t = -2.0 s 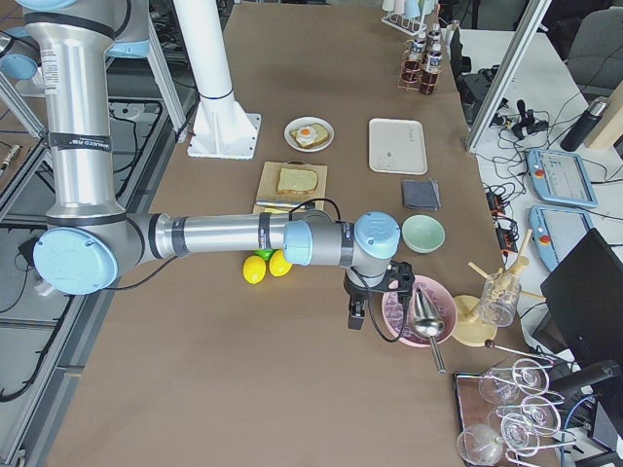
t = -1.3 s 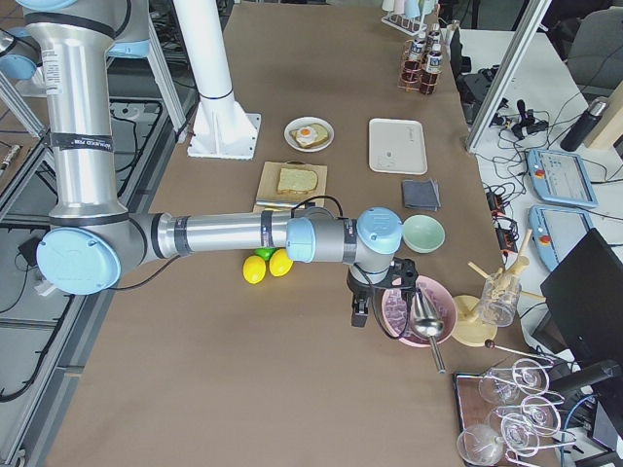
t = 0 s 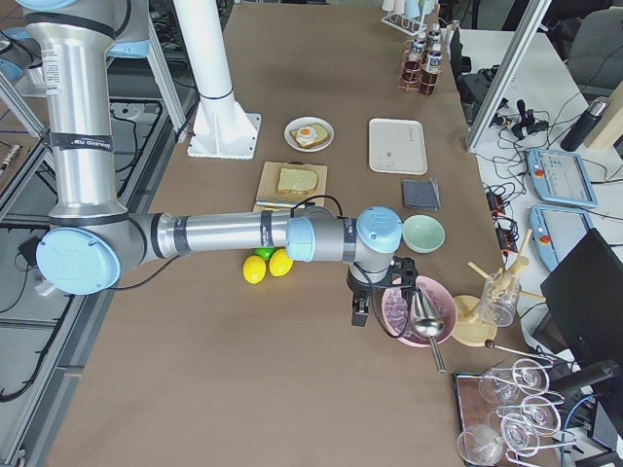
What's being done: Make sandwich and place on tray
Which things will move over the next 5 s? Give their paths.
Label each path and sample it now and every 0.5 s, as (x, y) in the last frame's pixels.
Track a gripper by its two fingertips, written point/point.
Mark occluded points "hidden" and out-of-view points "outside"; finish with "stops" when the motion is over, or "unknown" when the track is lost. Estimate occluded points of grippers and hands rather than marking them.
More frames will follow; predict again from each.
robot's left gripper: outside outside outside outside outside outside outside outside outside outside outside/(372, 5)
robot's right gripper: (357, 287)/(356, 320) (357, 287)/(355, 320) (356, 287)/(355, 320) (356, 287)/(355, 320) (356, 286)/(355, 319) (357, 286)/(355, 319) (356, 285)/(355, 318) (356, 285)/(355, 318) (357, 282)/(356, 315) (366, 265)/(367, 298) (387, 188)/(391, 215)

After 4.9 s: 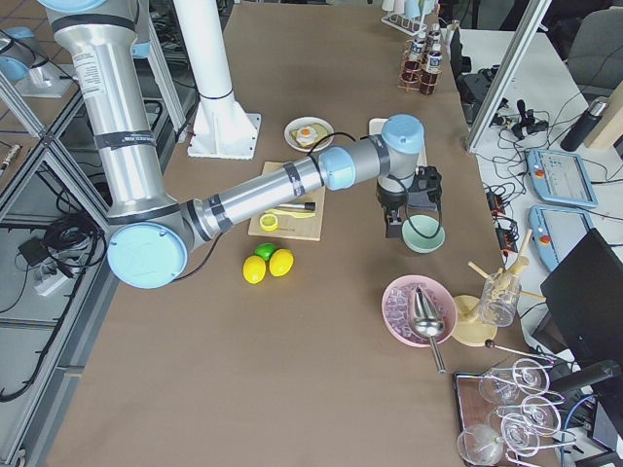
robot's left gripper: outside/(371, 3) (378, 12)/(371, 19) (381, 25)/(374, 30) (379, 28)/(373, 33) (376, 33)/(371, 37) (375, 38)/(372, 41) stops
robot's right gripper: (385, 206)/(389, 234) (383, 150)/(386, 173) (374, 140)/(377, 162) (348, 137)/(348, 160) (327, 152)/(326, 175) (312, 165)/(310, 188) (303, 168)/(301, 189) (301, 171)/(299, 192) (300, 178)/(299, 194) stops

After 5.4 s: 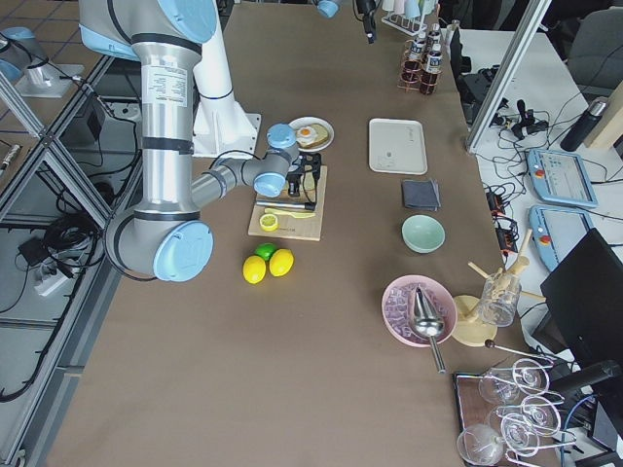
plain bread slice: (297, 181) (297, 179) (300, 170) (304, 159) (309, 147) (312, 137) (311, 135) hidden hidden hidden hidden
robot's right gripper: (299, 183)/(297, 195) (299, 187)/(298, 188) (304, 169)/(303, 171) (309, 149)/(309, 151) (315, 135)/(315, 137) (316, 131)/(316, 132) (314, 132)/(314, 133) (314, 131)/(314, 132) (310, 134)/(310, 136) (310, 136)/(309, 139) (313, 124)/(312, 141)

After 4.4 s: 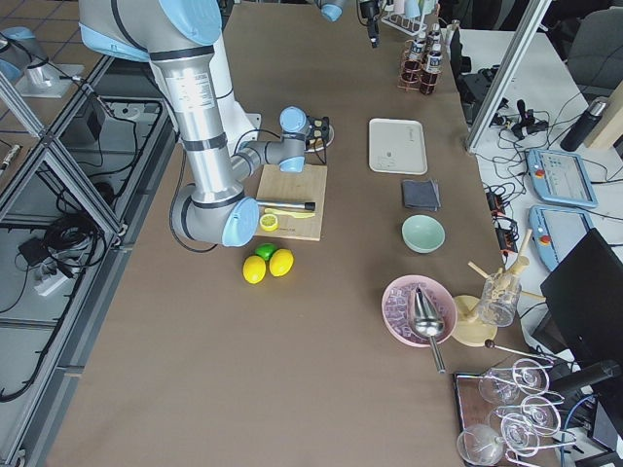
robot's left gripper: (377, 44)/(375, 48) (377, 44)/(375, 48) (376, 46)/(374, 49) (364, 66)/(362, 68) (345, 88)/(344, 90) (332, 100)/(331, 102) (322, 107)/(320, 110) (316, 111)/(314, 114) (312, 115)/(310, 118) stops
robot's right gripper: (309, 136)/(309, 138) (312, 129)/(311, 141) (317, 115)/(317, 138) (329, 114)/(327, 137) (353, 136)/(349, 158) (359, 172)/(359, 192) (360, 199)/(363, 219) (359, 210)/(363, 232) stops

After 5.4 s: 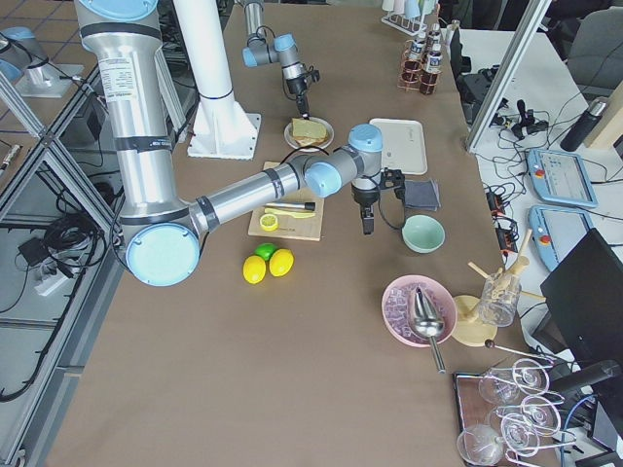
plain bread slice: (309, 128) (303, 128) (297, 128) (292, 128) (294, 127) (302, 125) (310, 122) (321, 122) (334, 122) (349, 126) (366, 133)
round white plate: (309, 134) (309, 134) (309, 134) (310, 133) (313, 131) (320, 129) (327, 127) (337, 126) (350, 126) (365, 128) (381, 132)
bread slice with fried egg: (310, 135) (309, 135) (308, 135) (308, 135) (311, 133) (318, 131) (325, 128) (335, 127) (348, 126) (362, 128) (377, 133)
robot's left gripper: (309, 120)/(308, 122) (308, 121)/(308, 121) (309, 120)/(309, 121) (312, 118)/(312, 119) (314, 116)/(314, 116) (317, 113)/(317, 113) (319, 113)/(320, 113) (325, 113)/(325, 113) (336, 114)/(337, 114) (357, 120)/(357, 120) (376, 126)/(376, 126)

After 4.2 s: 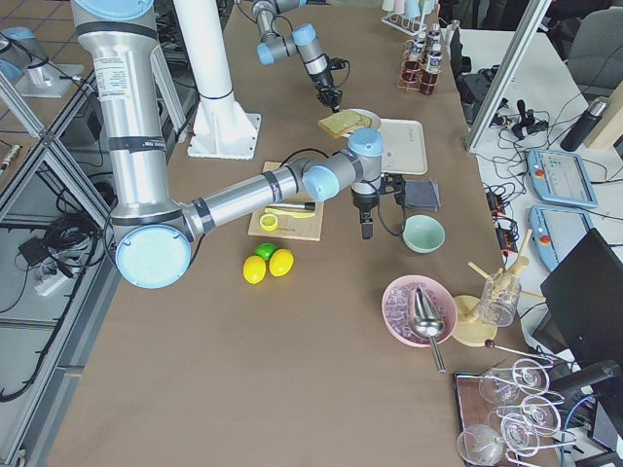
plain bread slice: (340, 123) (357, 129) (374, 136) (389, 142) stops
round white plate: (356, 125) (372, 130) (388, 134) (403, 138) stops
bread slice with fried egg: (353, 125) (369, 130) (385, 135) (399, 139) stops
robot's left gripper: (345, 116)/(346, 116) (367, 122)/(368, 122) (379, 128)/(380, 128) (382, 129)/(382, 129) (380, 130)/(383, 130) (377, 119)/(392, 121) (372, 99)/(386, 101) (363, 75)/(369, 81) (368, 53)/(369, 63) (369, 46)/(370, 55) (370, 22)/(367, 29)
robot's right gripper: (364, 215)/(366, 238) (364, 214)/(366, 237) (364, 213)/(366, 237) (364, 214)/(366, 237) (364, 213)/(367, 237) (366, 214)/(368, 237) (366, 212)/(368, 236) (368, 220)/(371, 245) (363, 251)/(367, 278) (346, 282)/(351, 313) (329, 301)/(333, 335)

